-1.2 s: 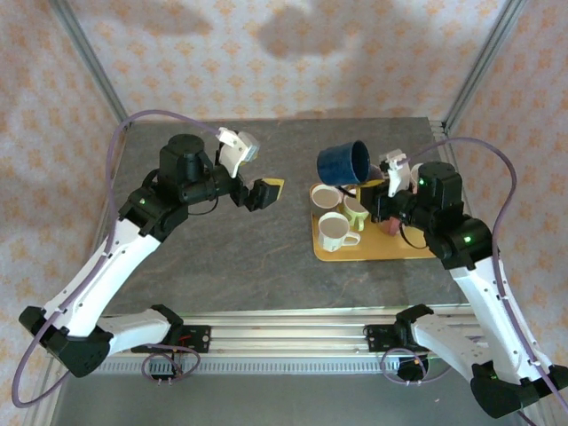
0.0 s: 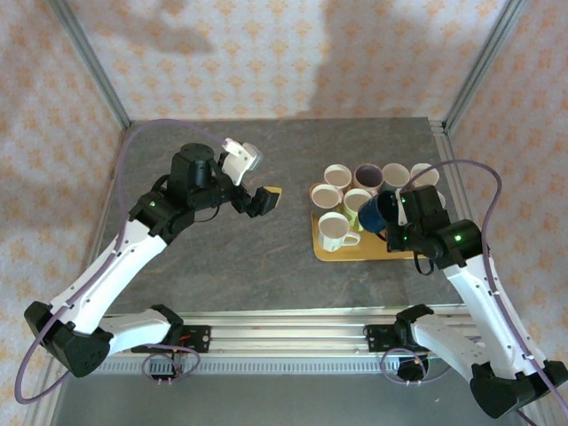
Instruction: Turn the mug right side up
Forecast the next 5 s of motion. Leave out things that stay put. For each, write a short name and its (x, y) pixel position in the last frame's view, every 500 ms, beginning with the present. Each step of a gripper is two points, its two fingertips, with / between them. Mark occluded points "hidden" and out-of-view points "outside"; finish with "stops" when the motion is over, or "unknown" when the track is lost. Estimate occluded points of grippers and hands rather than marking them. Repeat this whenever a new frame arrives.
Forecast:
dark blue mug: (380, 214) (375, 217) (376, 224) (377, 230) (377, 236) stops
robot's left gripper: (254, 165)/(279, 190) (253, 168)/(277, 193) (252, 171)/(276, 196) (252, 172)/(276, 198) (252, 173)/(276, 200) (250, 176)/(274, 201) (250, 178)/(273, 204) (249, 178)/(273, 204) (247, 180)/(271, 206) (216, 167)/(248, 178) (156, 190)/(192, 188)
robot's right gripper: (393, 232)/(396, 232) (394, 230)/(396, 229) (395, 238)/(397, 236) (397, 242)/(399, 241) (395, 245)/(397, 244) (393, 248)/(395, 247) (391, 246)/(393, 245) (391, 247)/(392, 246) (384, 255)/(398, 245) (376, 209)/(403, 203) (379, 166)/(413, 172)

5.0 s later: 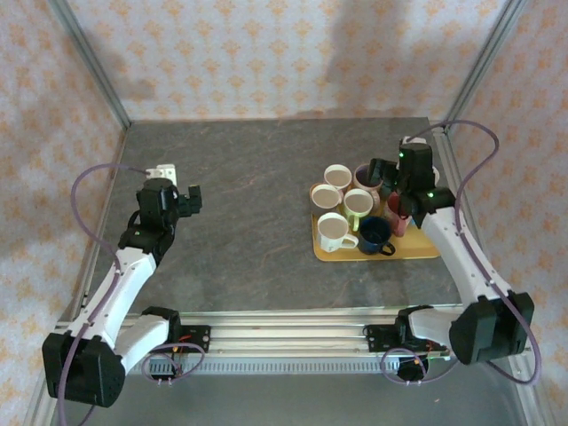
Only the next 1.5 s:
robot's left gripper: (155, 190)/(191, 188) (158, 207)/(190, 202) (167, 202)/(197, 198) (169, 200)/(200, 196)
robot's right gripper: (379, 166)/(413, 172) (382, 166)/(416, 173) (381, 182)/(413, 187) (387, 185)/(418, 192)

